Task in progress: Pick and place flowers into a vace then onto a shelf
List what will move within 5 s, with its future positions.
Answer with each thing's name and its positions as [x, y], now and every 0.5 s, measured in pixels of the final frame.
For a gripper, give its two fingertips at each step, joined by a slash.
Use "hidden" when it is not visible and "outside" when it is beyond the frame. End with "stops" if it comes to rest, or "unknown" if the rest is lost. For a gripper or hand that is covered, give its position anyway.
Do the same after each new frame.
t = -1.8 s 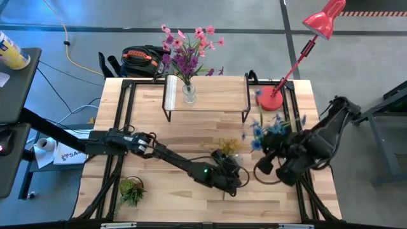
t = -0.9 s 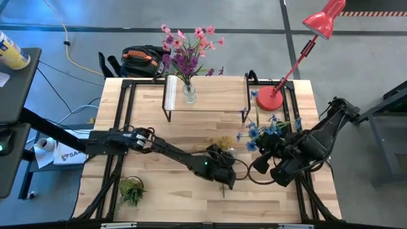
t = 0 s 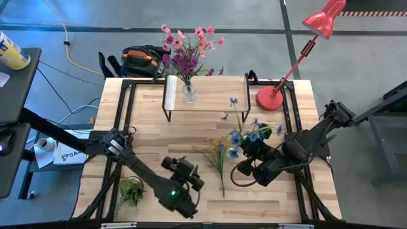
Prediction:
blue flower bunch: [247, 135] [243, 137] [232, 141] [224, 144] [226, 143] [227, 141] stops
robot's left gripper: [186, 156]/[197, 164] [182, 161]/[194, 169] [182, 161]/[194, 169] [182, 161]/[194, 169] [183, 160]/[195, 169] [183, 160]/[195, 168] [188, 161]/[199, 170] [187, 164]/[198, 173] [187, 165]/[197, 175] [194, 184]/[203, 196] [200, 199]/[200, 215]
robot's right gripper: [237, 142]/[237, 142] [234, 145]/[234, 145] [230, 147]/[231, 147] [229, 149]/[229, 148] [229, 150]/[232, 145] [235, 157]/[240, 147] [250, 166]/[254, 157] [255, 171]/[258, 163] [255, 177]/[259, 169] [255, 197]/[259, 189] [264, 208]/[267, 200]

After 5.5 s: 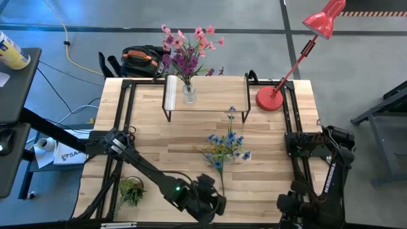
yellow flower bunch: [217, 158] [217, 158] [219, 157] [210, 159] [203, 164] [208, 176] [223, 188] [262, 179] [297, 139] [298, 135] [289, 147]
robot's left gripper: [215, 192]/[226, 200] [216, 178]/[228, 181] [214, 169]/[226, 173] [204, 172]/[209, 174] [198, 181]/[199, 181] [203, 187]/[204, 188] [220, 200]/[221, 201] [246, 181]/[247, 183] [272, 147]/[273, 150] [272, 139]/[273, 141] [273, 146]/[274, 148]
robot's right gripper: [279, 207]/[282, 199] [281, 190]/[284, 182] [276, 187]/[279, 179] [275, 187]/[279, 179] [275, 187]/[278, 179] [269, 188]/[272, 180] [263, 186]/[266, 177] [267, 197]/[270, 188] [266, 195]/[268, 187] stops

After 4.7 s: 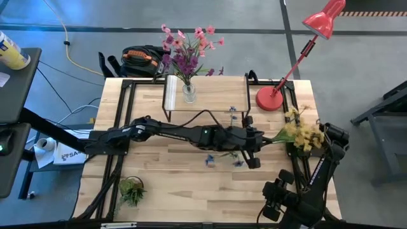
yellow flower bunch: [297, 134] [284, 155] [264, 178] [242, 191] [241, 188] [249, 189] [251, 187] [252, 186] [255, 184] [258, 181] [259, 178]
robot's left gripper: [271, 141]/[271, 142] [265, 147]/[266, 149] [238, 186]/[239, 189] [225, 200]/[226, 202] [226, 197]/[227, 199] [234, 193]/[235, 196] [235, 189]/[236, 192] [235, 187]/[236, 189] [239, 185]/[240, 187] [239, 184]/[240, 186] [244, 185]/[245, 187]
robot's right gripper: [265, 192]/[269, 184] [264, 192]/[267, 184] [266, 196]/[268, 190] [254, 206]/[255, 199] [243, 197]/[244, 189] [234, 193]/[237, 177] [238, 194]/[241, 177] [245, 197]/[247, 181] [243, 196]/[245, 180] [244, 197]/[246, 180] [238, 189]/[242, 174]

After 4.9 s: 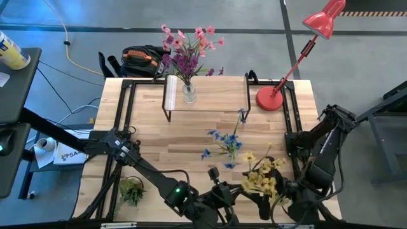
yellow flower bunch: [259, 179] [259, 176] [261, 172] [260, 172] [262, 174] [267, 178] [268, 174] [267, 172] [277, 187] [286, 192] [284, 159]
robot's left gripper: [244, 184]/[245, 187] [243, 183]/[246, 189] [227, 184]/[231, 193] [204, 182]/[209, 188] [207, 178]/[210, 182] [208, 178]/[210, 181] [208, 177]/[211, 180] [209, 173]/[211, 176] [210, 174]/[213, 177] [216, 184]/[219, 188] [219, 190]/[222, 194]
robot's right gripper: [239, 190]/[242, 174] [239, 184]/[242, 174] [241, 173]/[242, 172] [246, 175]/[246, 175] [247, 175]/[247, 175] [257, 187]/[257, 187] [249, 165]/[249, 165] [243, 159]/[243, 159] [256, 199]/[256, 199] [260, 197]/[260, 197] [259, 157]/[259, 157]

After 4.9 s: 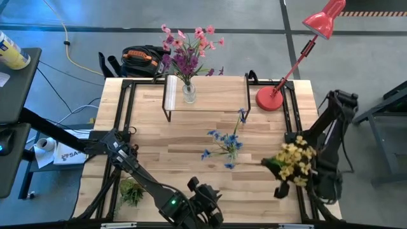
blue flower bunch: [228, 142] [228, 142] [228, 142] [228, 142] [230, 140] [233, 139] [235, 138] [237, 137] [238, 137] stops
yellow flower bunch: [289, 162] [270, 152] [264, 150] [258, 149] [247, 149] [244, 151] [243, 152] [243, 154] stops
robot's left gripper: [219, 191]/[222, 194] [218, 189]/[221, 193] [218, 181]/[221, 184] [219, 178]/[222, 181] [219, 177]/[222, 181] [219, 177]/[222, 181] [219, 178]/[222, 181] [219, 178]/[222, 181] [222, 176]/[224, 180] [227, 170]/[231, 176] [226, 157]/[233, 169]
robot's right gripper: [261, 161]/[261, 161] [249, 153]/[249, 153] [245, 151]/[245, 151] [241, 150]/[241, 150] [236, 151]/[236, 151] [232, 153]/[232, 153] [231, 155]/[233, 152] [235, 162]/[238, 154] [239, 163]/[241, 156] [243, 168]/[246, 160] [251, 174]/[253, 166]

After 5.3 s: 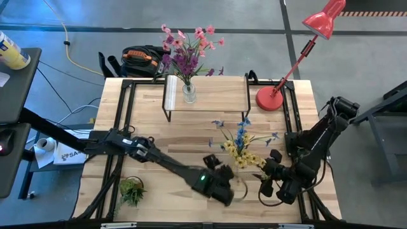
robot's left gripper: [222, 162]/[228, 175] [216, 162]/[225, 174] [204, 180]/[214, 193] [194, 179]/[206, 192] [196, 163]/[207, 174] [227, 188]/[230, 197] [235, 195]/[235, 199] [229, 187]/[229, 191] [195, 167]/[195, 170] [187, 173]/[186, 176] [193, 164]/[193, 167]
robot's right gripper: [253, 175]/[255, 167] [262, 197]/[262, 189] [253, 208]/[254, 200] [244, 194]/[245, 189] [238, 196]/[240, 191] [246, 206]/[247, 200] [257, 215]/[257, 209] [250, 205]/[251, 200] [238, 191]/[240, 187] [247, 191]/[250, 187] [259, 174]/[262, 170]

